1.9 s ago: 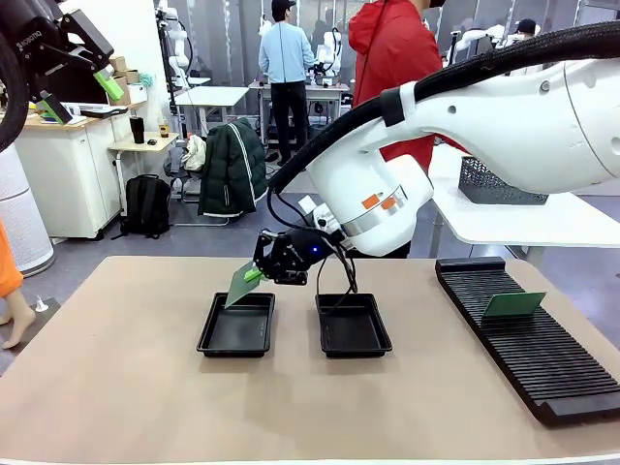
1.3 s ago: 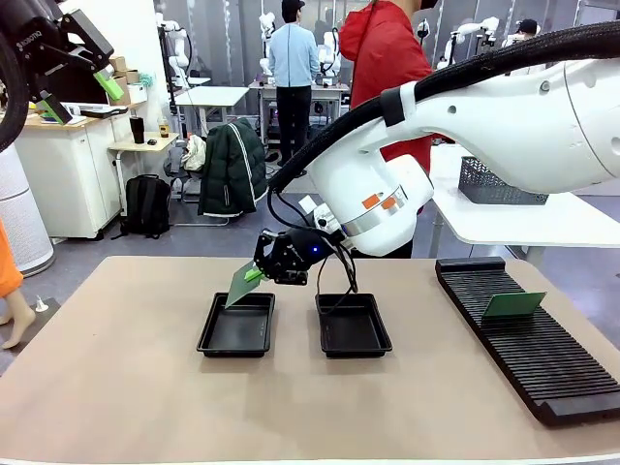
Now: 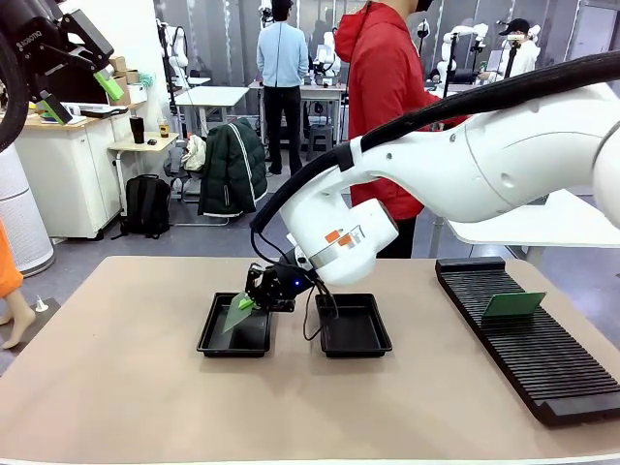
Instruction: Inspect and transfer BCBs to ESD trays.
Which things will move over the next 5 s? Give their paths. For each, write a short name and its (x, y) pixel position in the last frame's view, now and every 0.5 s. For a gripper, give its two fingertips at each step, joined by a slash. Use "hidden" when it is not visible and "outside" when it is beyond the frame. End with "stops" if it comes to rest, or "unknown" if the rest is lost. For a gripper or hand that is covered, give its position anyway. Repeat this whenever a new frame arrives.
green circuit board: (237, 311) (231, 322) (228, 326) (228, 326) (230, 326) (235, 328) stops
robot's right gripper: (243, 305)/(242, 304) (238, 314)/(237, 313) (233, 319)/(232, 318) (234, 320)/(232, 318) (241, 326)/(223, 311) (252, 322)/(219, 304) (265, 300)/(226, 292) (273, 285)/(230, 282) stops

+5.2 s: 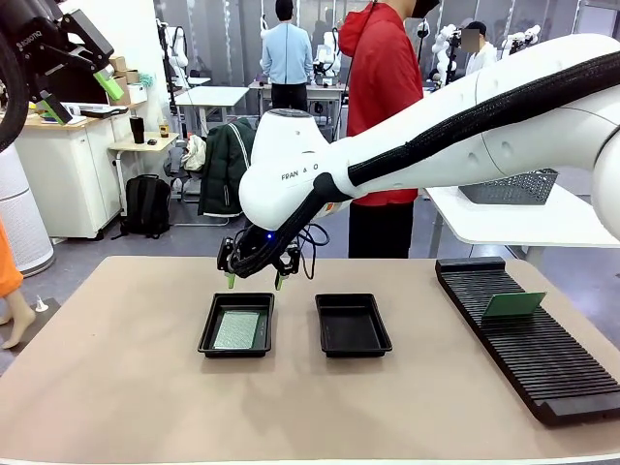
robot's left gripper: (118, 98)/(71, 120) (118, 98)/(71, 121) (140, 136)/(93, 154) (171, 182)/(124, 197) (197, 216)/(152, 227) (212, 243)/(169, 253) (225, 270)/(182, 277) (231, 290)/(189, 295) (231, 313)/(190, 314) (230, 325)/(190, 326) (230, 323)/(191, 325)
robot's right gripper: (275, 286)/(232, 284) (275, 286)/(232, 283) (280, 277)/(238, 266) (292, 267)/(253, 247) (300, 259)/(267, 230) (314, 261)/(283, 230) (326, 264)/(296, 233) stops

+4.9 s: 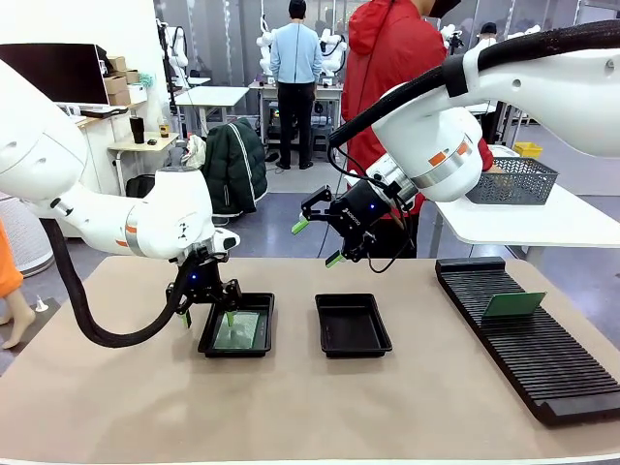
green circuit board: (237, 330) (237, 330) (237, 330) (237, 330) (233, 330) (232, 331) (219, 327) (207, 324) (195, 320) (151, 331) (119, 343)
black plastic tray: (237, 325) (237, 325) (237, 325) (237, 325) (234, 325) (232, 326) (218, 322) (203, 318) (189, 314) (141, 325) (108, 335)
robot's left gripper: (230, 323)/(191, 325) (229, 324)/(193, 325) (219, 325)/(194, 325) (214, 324)/(199, 324) (209, 321)/(208, 321) (209, 322)/(207, 322) (209, 321)/(208, 321) (197, 313)/(196, 314) (168, 307)/(167, 307) (120, 318)/(119, 319) (88, 329)/(86, 329)

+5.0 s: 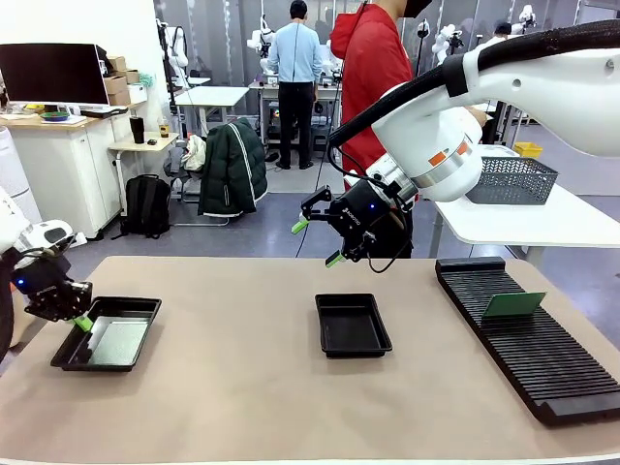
robot's left gripper: (88, 329)/(86, 329) (92, 334)/(91, 334) (95, 332)/(89, 334) (101, 330)/(79, 336) (98, 320)/(61, 329) (82, 295)/(39, 300) (78, 271)/(32, 275) stops

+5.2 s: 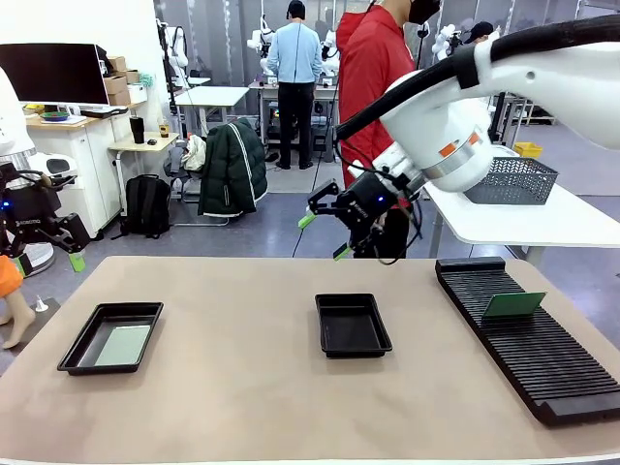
robot's right gripper: (333, 256)/(301, 226) (408, 213)/(380, 193) (487, 166)/(478, 164) (536, 151)/(553, 162) (572, 144)/(608, 160) (577, 145)/(617, 162) (577, 145)/(616, 163) (569, 160)/(607, 178) (548, 197)/(582, 220) (532, 232)/(563, 258) (524, 256)/(552, 285)

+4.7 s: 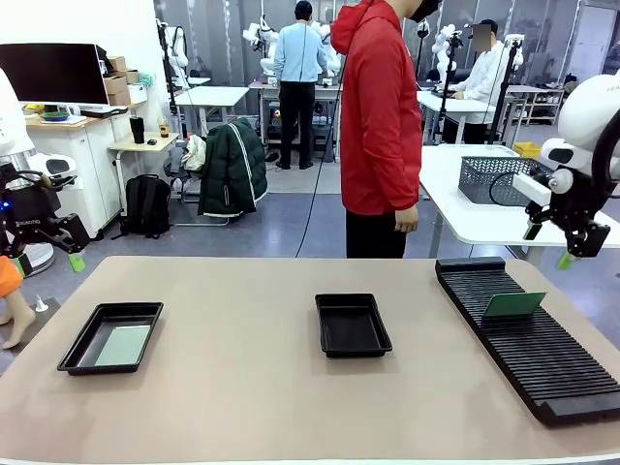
robot's right gripper: (529, 241)/(559, 269) (520, 260)/(547, 290) (513, 274)/(537, 304) (509, 287)/(531, 317) (508, 289)/(530, 318) (508, 290)/(529, 318) (510, 294)/(525, 316) (513, 298)/(525, 315) (514, 300)/(523, 313) (516, 305)/(519, 310) (518, 305)/(518, 306)

